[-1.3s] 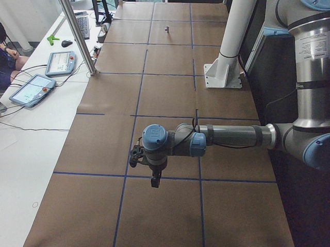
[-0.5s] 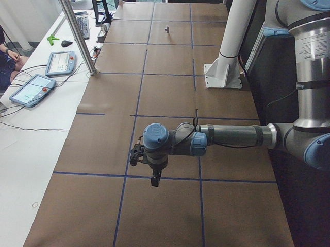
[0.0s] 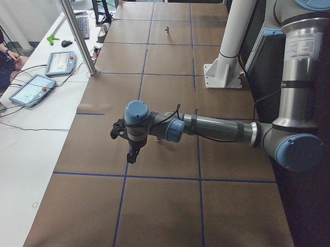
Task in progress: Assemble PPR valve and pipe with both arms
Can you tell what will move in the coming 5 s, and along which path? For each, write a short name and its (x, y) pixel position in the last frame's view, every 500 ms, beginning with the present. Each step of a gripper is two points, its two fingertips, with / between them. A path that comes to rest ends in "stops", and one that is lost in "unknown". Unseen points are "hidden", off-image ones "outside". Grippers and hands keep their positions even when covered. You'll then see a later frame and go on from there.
white and brass PPR valve: (158, 135) (158, 135) (158, 135) (158, 134) (158, 132) (157, 130) (158, 109) (159, 87) (160, 71) (162, 69) (164, 68)
left gripper: (130, 163)/(133, 160) (139, 154)/(141, 150) (148, 144)/(150, 141) (154, 137)/(156, 133) (155, 134)/(156, 131) (156, 131)/(157, 128) (157, 109)/(157, 107) (158, 87)/(158, 85) (159, 71)/(159, 68) (162, 69)/(162, 67) (164, 67)/(164, 65)

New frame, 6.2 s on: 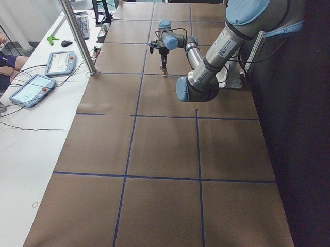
left gripper: (164, 69)/(164, 67) (163, 69)/(164, 66) (163, 68)/(164, 65) (156, 77)/(157, 75) (147, 93)/(146, 90) (139, 139)/(141, 136) (136, 174)/(138, 171) (142, 179)/(144, 176) (145, 182)/(146, 178) stops
right gripper: outside outside outside outside outside outside (166, 7)/(167, 6) (166, 17)/(167, 16) (167, 26)/(168, 24) (167, 29)/(168, 27) (167, 29)/(168, 27)

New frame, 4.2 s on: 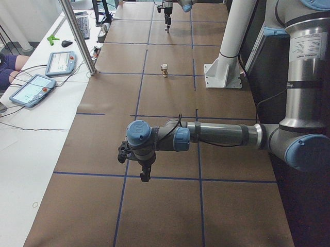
small metal pipe fitting: (167, 29) (167, 29) (166, 31) (164, 35) (161, 39) (162, 50) (163, 55) (164, 59) (164, 61) stops
right gripper: (168, 29)/(169, 27) (167, 29)/(168, 27) (166, 30)/(167, 29) (163, 34)/(164, 33) (160, 38)/(161, 37) (162, 50)/(163, 48) (163, 55)/(164, 53) (163, 59)/(165, 57) (164, 61)/(166, 59) stops

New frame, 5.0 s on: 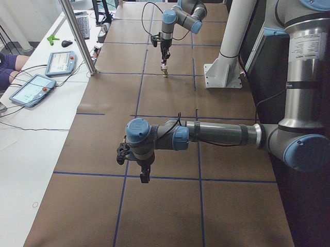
right gripper: (164, 62)/(166, 60) (164, 62)/(166, 61) (164, 63)/(166, 61) (164, 63)/(167, 61) (164, 63)/(167, 61) (164, 62)/(167, 61) (164, 62)/(167, 60) (161, 56)/(163, 54) (148, 37)/(150, 35) (149, 24)/(150, 23) (158, 16)/(160, 15)

